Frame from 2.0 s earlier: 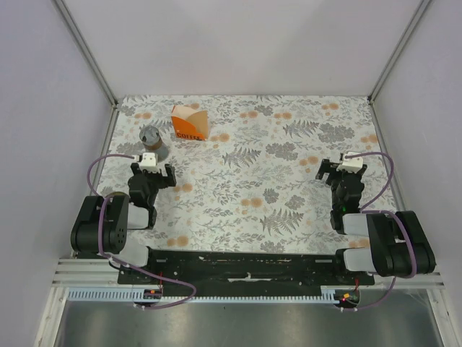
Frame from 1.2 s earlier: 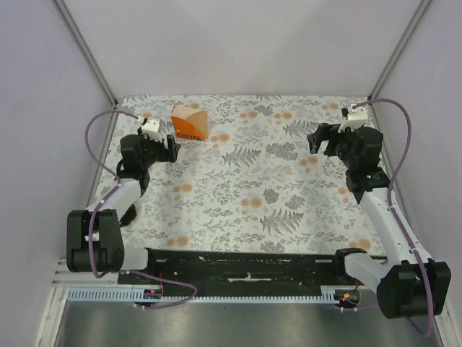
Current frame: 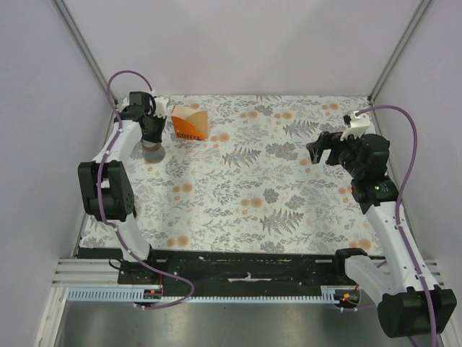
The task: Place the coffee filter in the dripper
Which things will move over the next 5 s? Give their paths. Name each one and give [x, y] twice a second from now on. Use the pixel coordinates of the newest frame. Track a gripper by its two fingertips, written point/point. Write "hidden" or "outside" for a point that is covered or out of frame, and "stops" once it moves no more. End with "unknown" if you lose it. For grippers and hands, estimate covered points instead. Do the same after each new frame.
glass carafe: [152, 145] [215, 175] [222, 179] stops
dark green dripper: [119, 208] hidden hidden [119, 208] [122, 204] [134, 170] [162, 147] [167, 149] [178, 148] [212, 145] [218, 157]
robot's left gripper: [161, 141]/[161, 141] [220, 175]/[220, 175] [221, 172]/[226, 187] [118, 152]/[140, 159] [101, 198]/[117, 200] [123, 176]/[123, 176] [153, 148]/[153, 148] [158, 148]/[158, 148] [150, 150]/[167, 147] [139, 138]/[159, 135] [138, 140]/[158, 137]
robot's right gripper: [308, 145]/[332, 141] [309, 143]/[334, 138] [310, 142]/[334, 138] [308, 143]/[332, 138] [306, 143]/[330, 138] [294, 144]/[318, 135] [195, 175]/[206, 152] [185, 164]/[189, 156] [193, 155]/[194, 153] [230, 155]/[232, 153] [234, 169]/[235, 167]

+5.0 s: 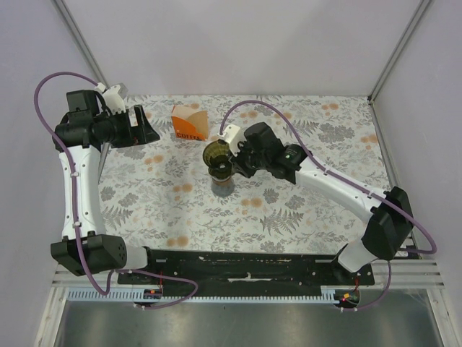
orange coffee filter holder: [189, 124] [189, 124] [189, 124] [189, 124] [192, 125] [187, 114] [173, 134] [170, 155] [171, 158] [171, 164] [173, 172]
brown paper coffee filter: [196, 123] [196, 123] [196, 123] [196, 123] [200, 125] [196, 116] [183, 139] [181, 161] [183, 163] [182, 162] [200, 167]
robot's left gripper: [138, 140]/[158, 137] [138, 141]/[158, 138] [139, 139]/[160, 138] [160, 108]/[179, 111] [177, 117]/[177, 117] [169, 100]/[169, 100] [147, 127]/[147, 127] [149, 143]/[149, 143] [150, 143]/[150, 143] [151, 146]/[151, 146] [150, 157]/[150, 157]
robot's right gripper: [234, 169]/[235, 167] [233, 170]/[234, 168] [228, 176]/[240, 156] [243, 155]/[261, 134] [251, 157]/[270, 137] [253, 152]/[270, 132] [237, 170]/[250, 145] [200, 177]/[210, 157] [196, 162]/[202, 153] [192, 161]/[192, 161] [218, 157]/[218, 157]

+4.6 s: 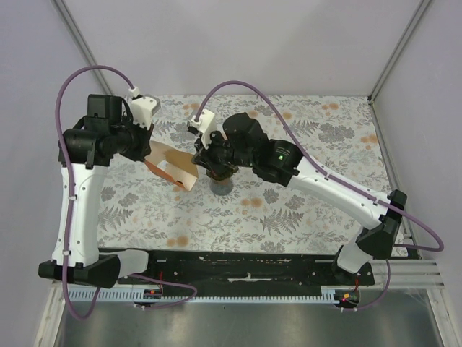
orange coffee filter holder: [171, 166] [174, 174] [176, 180] [178, 183] stops
brown paper coffee filter: [182, 161] [208, 169] [221, 174] [225, 178] [224, 177] [221, 176] [221, 175] [221, 173] [225, 167] [222, 155] [206, 131]
robot's left gripper: [150, 151]/[150, 151] [153, 161]/[153, 161] [162, 173]/[162, 173] [158, 154]/[173, 164] [184, 147]/[190, 169] [198, 172]/[200, 181] [199, 173]/[199, 173] [201, 168]/[201, 169] [193, 147]/[201, 166] [197, 136]/[202, 163] [200, 146]/[200, 146]
robot's right gripper: [192, 160]/[192, 160] [230, 160]/[230, 160] [239, 175]/[239, 175] [241, 176]/[241, 176] [240, 172]/[240, 172] [236, 171]/[236, 171] [235, 172]/[235, 172] [234, 174]/[234, 174] [239, 164]/[239, 164] [242, 152]/[242, 152] [236, 151]/[241, 134]

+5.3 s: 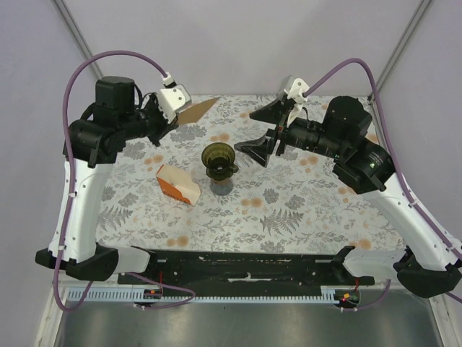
brown paper coffee filter: [195, 111] [186, 152] [203, 163] [204, 168] [209, 164] [214, 160] [224, 150] [227, 151] [226, 154] stops
robot's left gripper: [178, 124]/[178, 124] [169, 139]/[169, 139] [189, 146]/[189, 146] [191, 150]/[191, 150] [193, 152]/[193, 152] [191, 140]/[188, 154] [167, 112]/[174, 134] [191, 152]/[195, 163] [202, 146]/[204, 151] [204, 146]/[204, 146] [203, 145]/[203, 145]
robot's right gripper: [235, 144]/[249, 115] [235, 150]/[246, 120] [210, 152]/[213, 125] [201, 169]/[195, 144] [196, 167]/[194, 163] [204, 163]/[204, 163] [228, 145]/[228, 145] [232, 146]/[232, 146] [228, 149]/[228, 149] [228, 151]/[228, 151] [228, 154]/[228, 154]

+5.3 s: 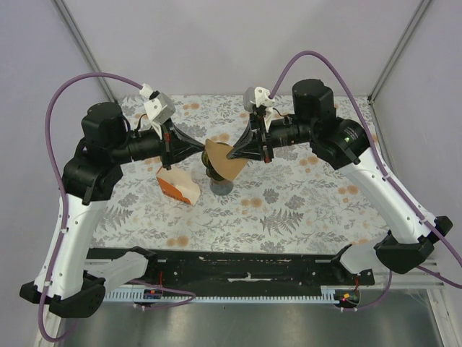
robot's left gripper: [205, 146]/[205, 146] [207, 154]/[207, 154] [206, 159]/[207, 160] [205, 159]/[206, 163] [200, 160]/[202, 168] [202, 158]/[202, 159] [201, 156]/[201, 156] [203, 156]/[203, 158] [205, 155]/[206, 158] stops

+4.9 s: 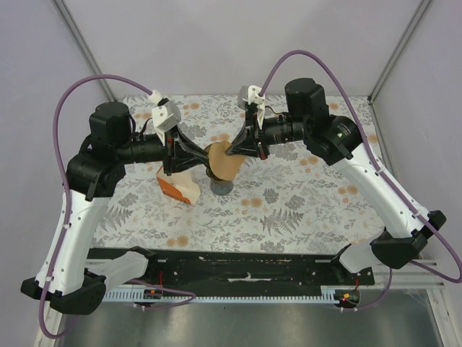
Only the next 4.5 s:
brown paper coffee filter: [225, 160] [226, 160] [226, 158] [225, 156] [224, 154] [224, 153] [224, 153] [223, 152] [217, 150] [219, 149]
robot's left gripper: [208, 154]/[209, 159] [209, 154]/[210, 158] [209, 152]/[211, 160] [209, 152]/[211, 160] [206, 147]/[209, 156] [205, 147]/[210, 158] [204, 145]/[209, 156] [203, 144]/[210, 156] [203, 143]/[210, 157] [197, 140]/[204, 154]
robot's right gripper: [226, 151]/[226, 151] [226, 151]/[226, 151] [225, 150]/[225, 150] [223, 147]/[223, 147] [222, 146]/[222, 146] [221, 145]/[221, 145] [220, 144]/[220, 144] [219, 144]/[219, 144] [218, 143]/[218, 143] [222, 143]/[222, 143]

